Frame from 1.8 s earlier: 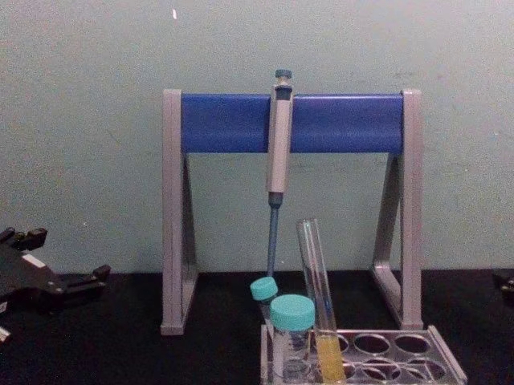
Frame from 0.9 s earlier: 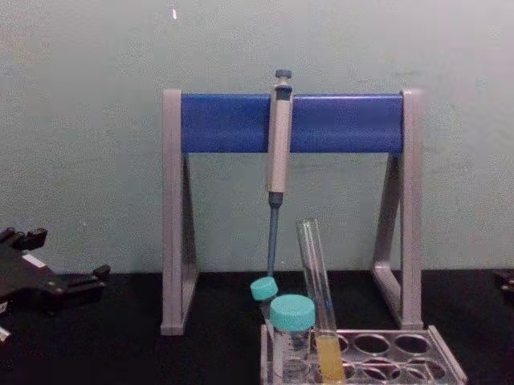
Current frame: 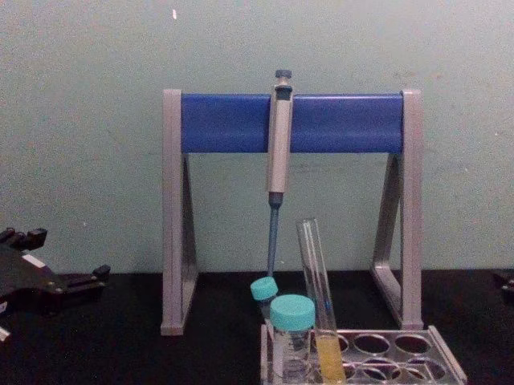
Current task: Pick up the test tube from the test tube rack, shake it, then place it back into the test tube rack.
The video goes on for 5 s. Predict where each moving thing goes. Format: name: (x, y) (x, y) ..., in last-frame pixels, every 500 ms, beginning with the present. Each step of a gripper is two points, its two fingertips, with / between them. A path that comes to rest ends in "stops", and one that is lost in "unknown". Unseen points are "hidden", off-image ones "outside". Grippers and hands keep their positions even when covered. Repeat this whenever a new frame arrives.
robot's right gripper: (500, 276)/outside (500, 276)/outside (502, 273)/outside (476, 269)/outside (394, 283)/(443, 256) (338, 286)/(376, 259) (311, 283)/(347, 255) (294, 287)/(329, 259) (294, 288)/(328, 257) (295, 295)/(328, 263) (295, 294)/(327, 263)

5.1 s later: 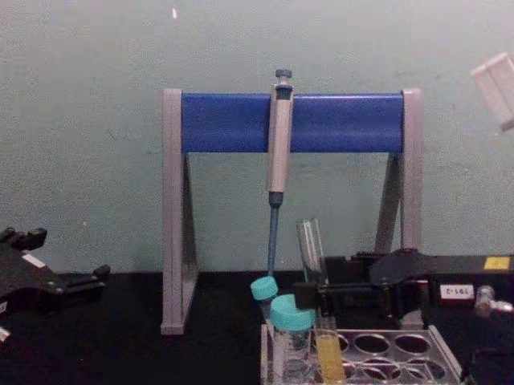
glass test tube with yellow liquid: (322, 314) (323, 314) (329, 313) (331, 302) (345, 276) (366, 238) (388, 201) (399, 194) (403, 206) (397, 210) (362, 185)
robot's right gripper: (296, 293)/(326, 264) (304, 284)/(319, 271) (310, 281)/(318, 274) (311, 271)/(319, 263) (325, 255)/(333, 247) (341, 201)/(351, 194) (379, 149)/(390, 144) (380, 143)/(392, 139) (388, 147)/(401, 143) (384, 174)/(396, 169) (352, 138)/(365, 135)

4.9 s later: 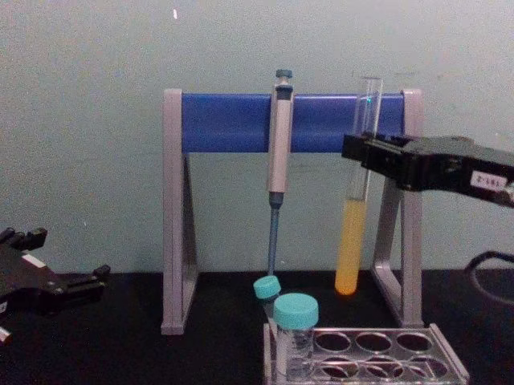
glass test tube with yellow liquid: (358, 186) (378, 179) (394, 204) (366, 187) (373, 180) (396, 187) (377, 201) (360, 184) (375, 179) (372, 193) (362, 222)
robot's right gripper: (349, 143)/(361, 140) (369, 138)/(381, 135) (383, 157)/(395, 153) (336, 150)/(348, 146) (366, 137)/(379, 134) (392, 142)/(405, 138) (354, 167)/(367, 163) (348, 134)/(361, 131) (367, 136)/(379, 133) (360, 148)/(372, 144) (351, 183)/(362, 178)

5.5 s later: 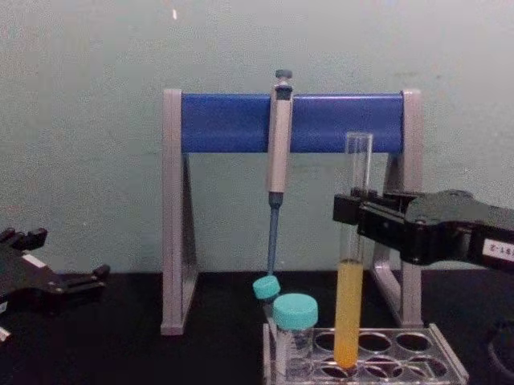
glass test tube with yellow liquid: (353, 250) (344, 266) (338, 286) (332, 302) (331, 311) (335, 313) stops
robot's right gripper: (340, 203)/(352, 197) (331, 216)/(343, 210) (323, 244)/(335, 237) (318, 264)/(330, 257) (317, 280)/(329, 273) (319, 281)/(331, 274) (308, 286)/(336, 269) (298, 293)/(347, 263) (305, 268)/(355, 241) (406, 161)/(464, 142) (494, 260)/outside

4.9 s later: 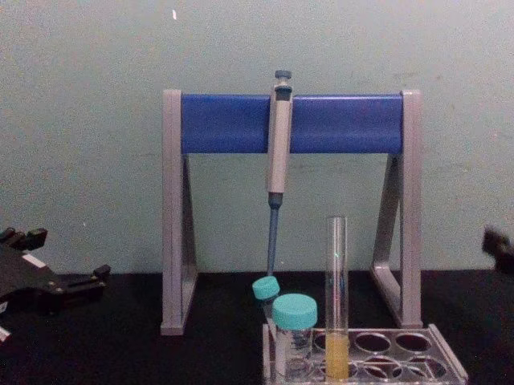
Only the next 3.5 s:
robot's right gripper: (491, 237)/outside (480, 342)/outside (472, 360)/outside stops

